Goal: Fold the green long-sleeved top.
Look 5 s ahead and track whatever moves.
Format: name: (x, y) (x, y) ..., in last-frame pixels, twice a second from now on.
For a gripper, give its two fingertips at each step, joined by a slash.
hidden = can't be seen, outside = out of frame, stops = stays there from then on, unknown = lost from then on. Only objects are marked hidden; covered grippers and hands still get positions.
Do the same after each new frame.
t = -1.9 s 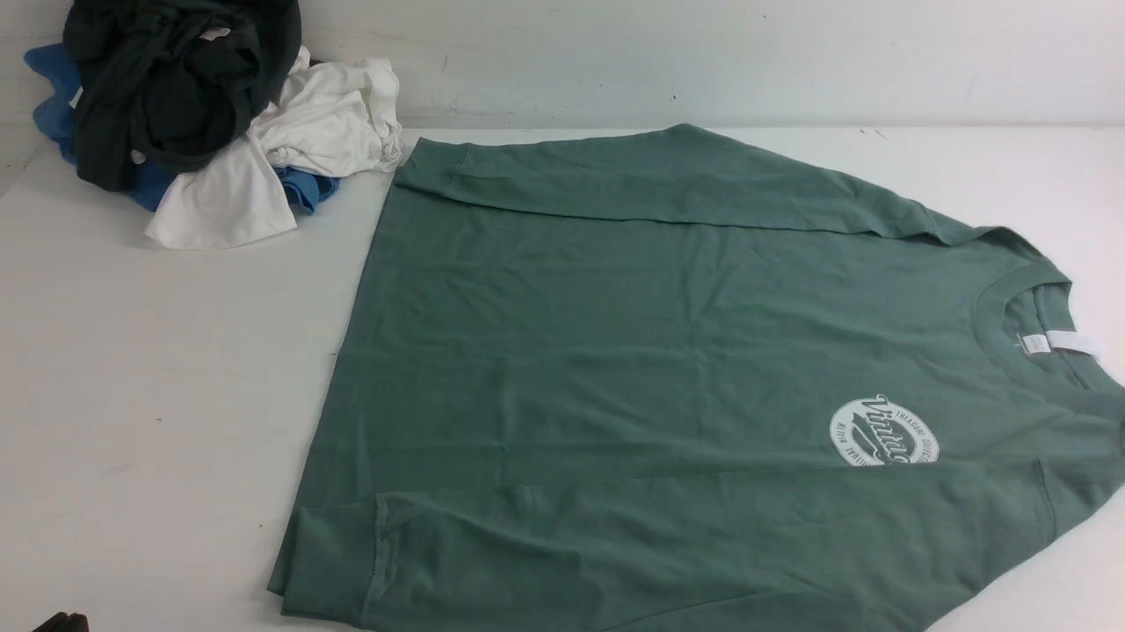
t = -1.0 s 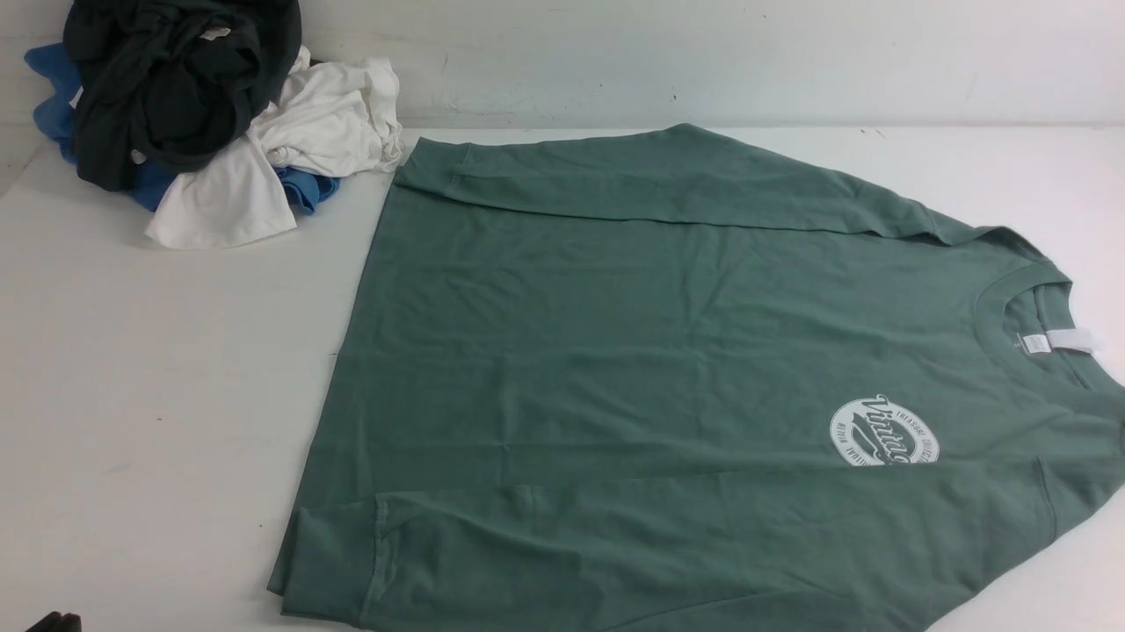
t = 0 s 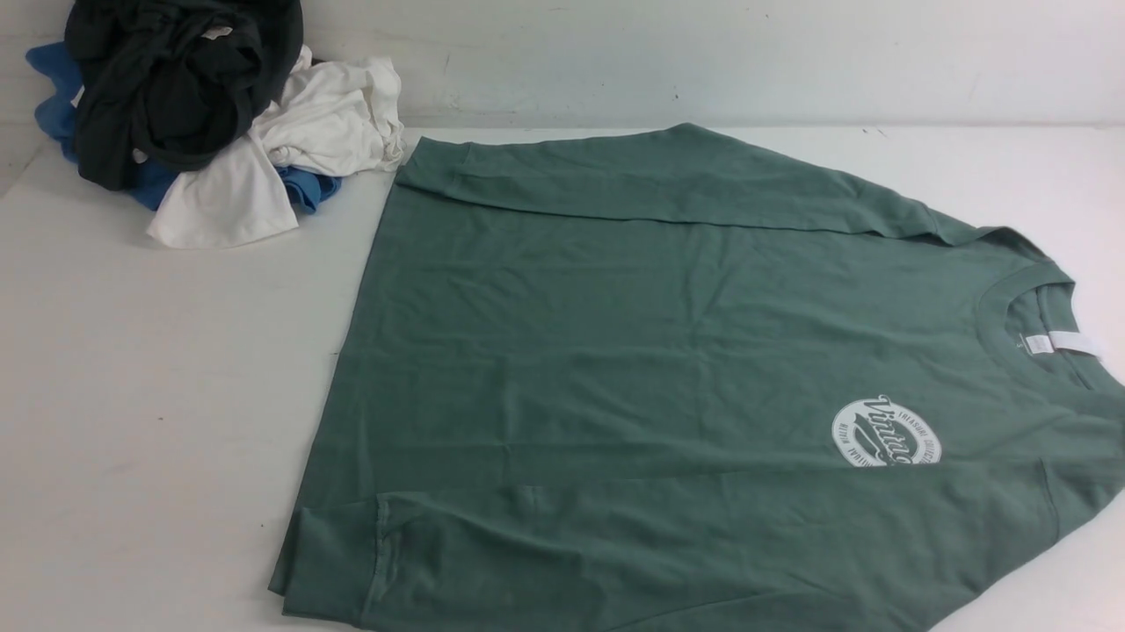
robot's left gripper: outside (84, 256)/(84, 256) (243, 505)/(246, 506) (280, 549)/(323, 558) (285, 521)/(327, 529) (315, 543)/(324, 545) (306, 486)/(312, 487) (287, 513)/(336, 527) (303, 534)/(331, 542) (315, 381)/(317, 381) (380, 218)/(381, 218)
robot's right gripper: outside outside (1000, 512)/(1001, 512) (874, 497)/(875, 497) (875, 508)/(876, 507) (867, 509)/(868, 508) (865, 507)/(867, 507) (864, 504)/(865, 504) stops

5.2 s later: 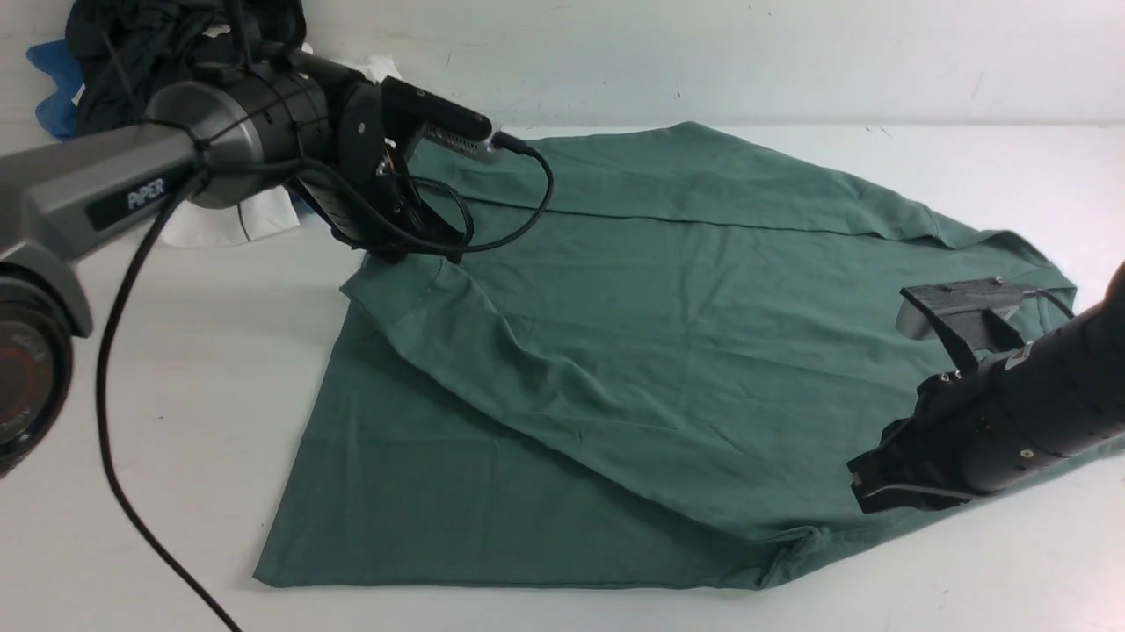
green long-sleeved top: (668, 369) (668, 369) (668, 369) (668, 369) (672, 372) (696, 397) stops
robot's left gripper: (398, 243)/(404, 246) (361, 264)/(401, 279) (425, 298)/(448, 304) (403, 194)/(449, 201) (415, 183)/(457, 187) (420, 165)/(460, 166) (397, 203)/(434, 200) (428, 200)/(432, 200) (394, 185)/(436, 187) (423, 206)/(428, 206) (426, 140)/(426, 140)
robot's right gripper: (863, 497)/(864, 496) (816, 454)/(819, 453) (833, 548)/(836, 547) (870, 505)/(873, 504) (752, 488)/(755, 487) (832, 519)/(834, 518) (790, 490)/(792, 489) (788, 489)/(791, 488) (781, 461)/(783, 460) (773, 474)/(776, 473) (773, 474)/(775, 473)

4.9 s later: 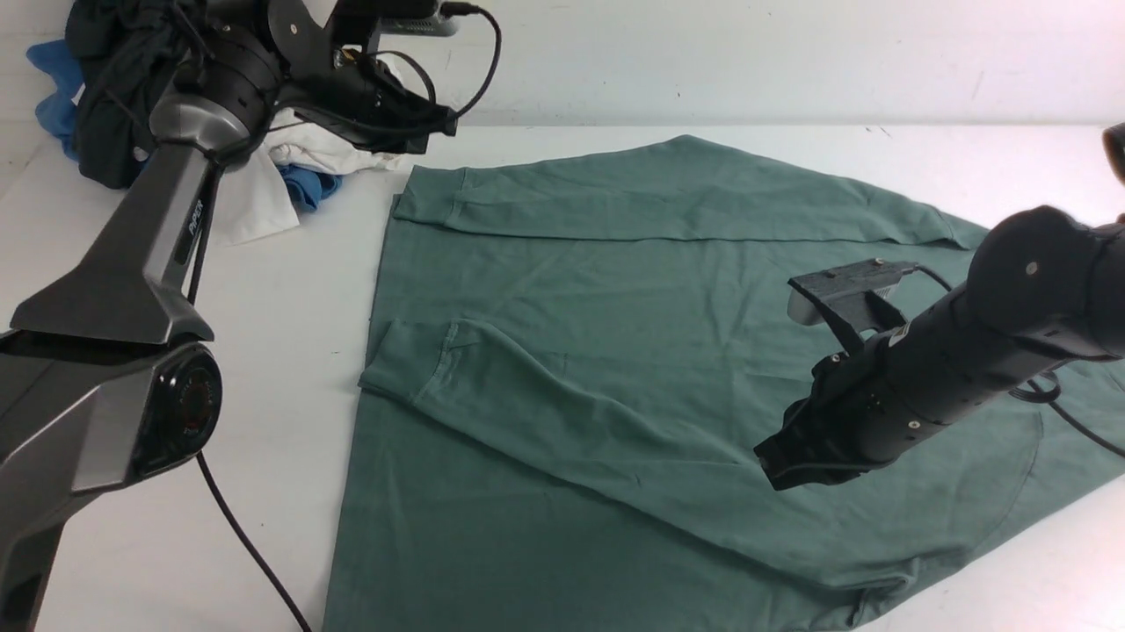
green long-sleeved top: (693, 397) (693, 397) (693, 397) (693, 397) (693, 397) (693, 398) (694, 405) (693, 412) (693, 418) (693, 418) (679, 416)
robot's left gripper: (426, 146)/(426, 146) (408, 196)/(441, 201) (423, 184)/(423, 184) (417, 185)/(430, 186) (423, 206)/(431, 208) (434, 142)/(434, 142) (388, 162)/(388, 162) (375, 407)/(375, 407) (355, 433)/(395, 454) outside (346, 589)/(346, 591)
robot's right gripper: (773, 474)/(775, 473) (773, 473)/(775, 472) (772, 471)/(775, 470) (772, 466)/(774, 465) (772, 466)/(774, 465) (773, 465)/(776, 464) (842, 419)/(844, 418) (853, 412)/(856, 410) (857, 430)/(859, 429) (838, 443)/(841, 441) (844, 453)/(846, 451)

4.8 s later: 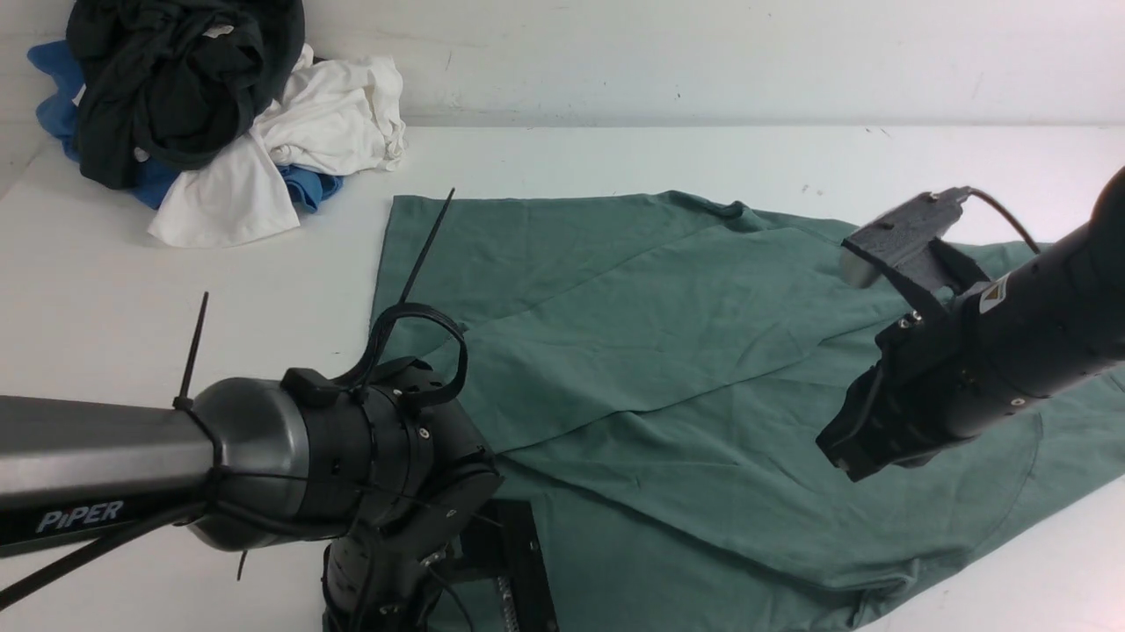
green long-sleeved top: (693, 418) (659, 414) (626, 418) (638, 374) (650, 330) stops
robot's left gripper: (362, 628)/outside (205, 482)/(206, 484) (195, 453)/(197, 455) (169, 436)/(171, 437) (290, 191)/(292, 192) (306, 203)/(351, 217) (376, 186)/(401, 192) (508, 311)/(508, 311) (473, 280)/(473, 280) (428, 377)/(428, 377) (361, 339)/(361, 339)
robot's right gripper: (830, 445)/(832, 443) (925, 497)/(930, 489) outside/(971, 566) (1013, 523)/(1014, 521) (992, 286)/(993, 286) (954, 242)/(990, 225) (714, 298)/(715, 298) (711, 243)/(711, 242) (760, 294)/(761, 294) (964, 348)/(965, 348) (1068, 228)/(1070, 227)

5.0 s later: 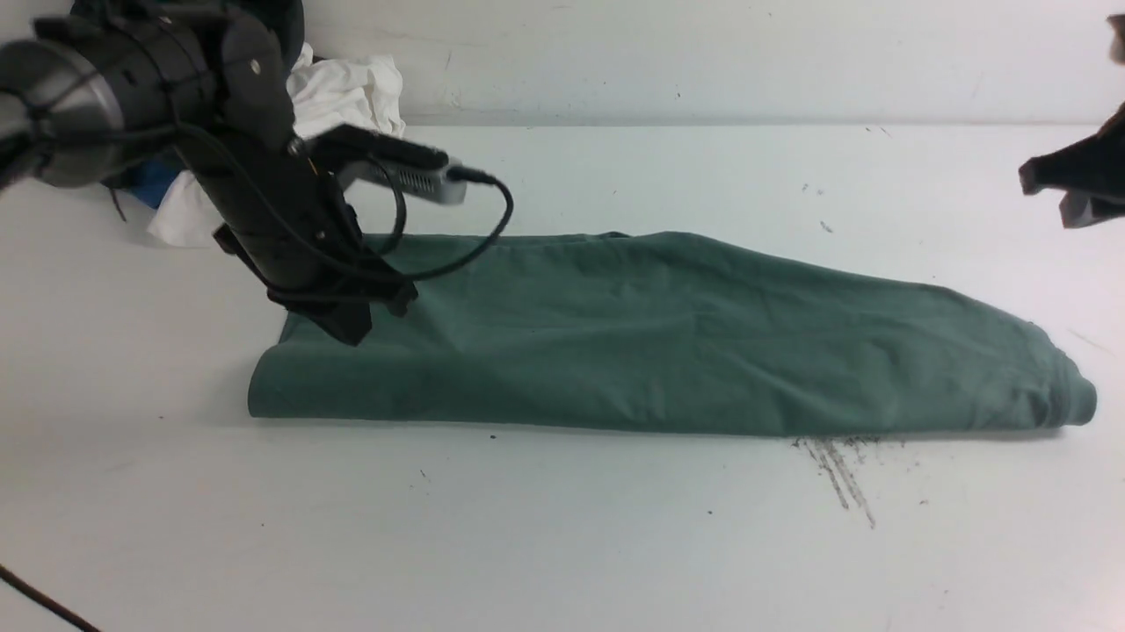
green long-sleeved top: (645, 337) (642, 337) (668, 340) (769, 350) (721, 352) (673, 354) (654, 355) stops
robot's left gripper: (361, 339)/(361, 339) (244, 287)/(244, 287) (83, 481)/(83, 481) (122, 383)/(122, 383) (142, 400)/(142, 400) (162, 423)/(162, 423) (174, 419)/(174, 419) (122, 371)/(122, 371) outside outside outside
robot's right gripper: (1068, 228)/(1070, 227) (1018, 372)/(1083, 382) (1007, 402)/(1033, 406) outside (590, 290)/(593, 289) (475, 270)/(506, 268) (485, 395)/(498, 391) (533, 190)/(533, 190) outside (941, 218)/(941, 218) (958, 526)/(958, 526)

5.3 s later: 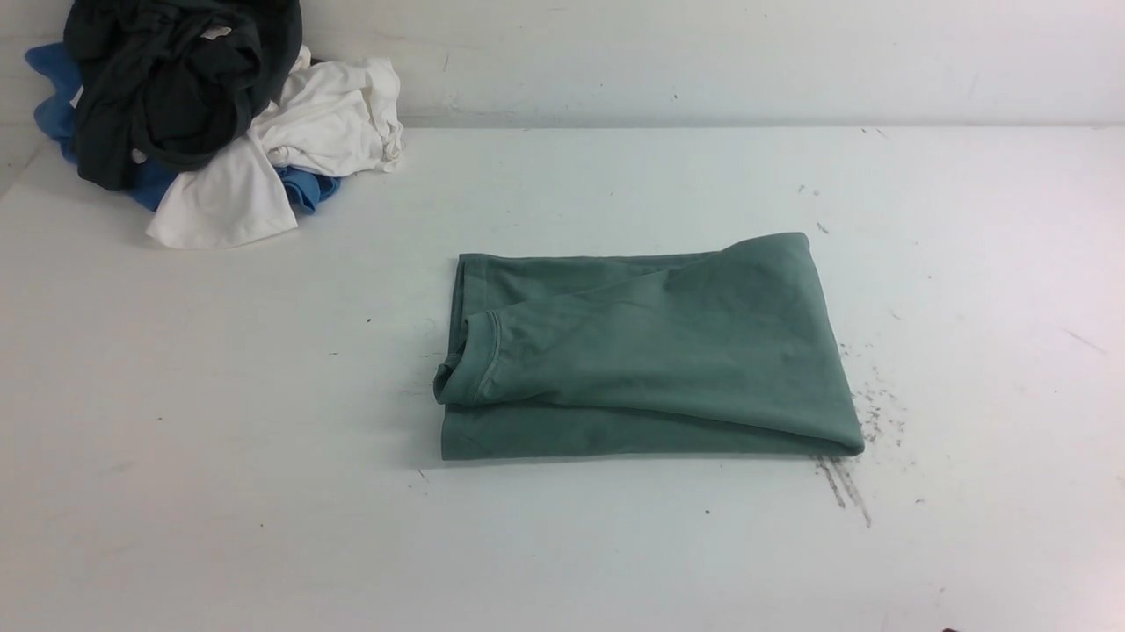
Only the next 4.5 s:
robot's right gripper: outside (1064, 630)/(1064, 630) outside stops

